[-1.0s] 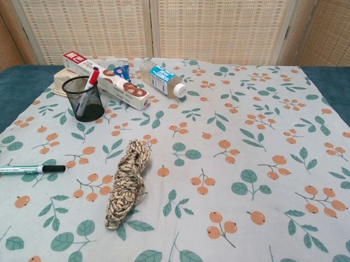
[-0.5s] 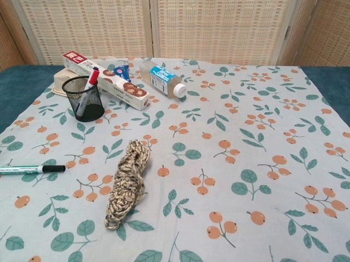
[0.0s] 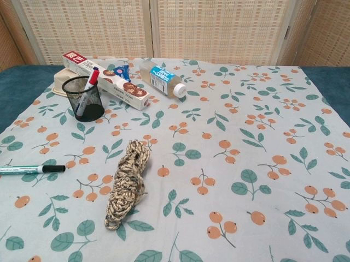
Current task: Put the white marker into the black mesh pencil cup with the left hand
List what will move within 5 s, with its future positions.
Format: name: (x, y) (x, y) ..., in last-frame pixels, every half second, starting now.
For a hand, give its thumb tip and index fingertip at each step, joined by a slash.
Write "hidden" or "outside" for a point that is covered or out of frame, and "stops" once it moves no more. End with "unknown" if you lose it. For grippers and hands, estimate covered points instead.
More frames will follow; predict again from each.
white marker with black cap: (32, 170) (32, 170) (32, 170) (32, 170) (32, 170) (32, 170) (32, 170) (33, 169) (35, 167) (35, 128) (39, 38)
left robot hand: outside (0, 120)/(8, 96) (30, 141)/(51, 125) (33, 149)/(51, 134) (31, 163)/(47, 146) (37, 173)/(53, 154) (38, 176)/(54, 161) (40, 174)/(54, 164) (43, 171)/(55, 163) (42, 130)/(54, 121) (37, 32)/(48, 21)

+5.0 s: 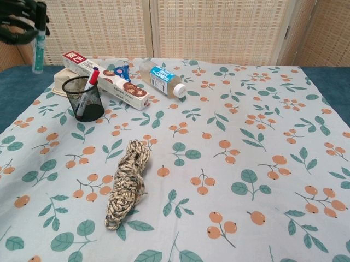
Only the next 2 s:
white marker with black cap: (39, 38) (73, 31) (79, 58) (80, 84) (80, 94)
left robot hand: (37, 32)/(48, 21) (70, 25)/(78, 15) (78, 52)/(86, 43) (77, 53)/(87, 34) (42, 40)/(42, 24)

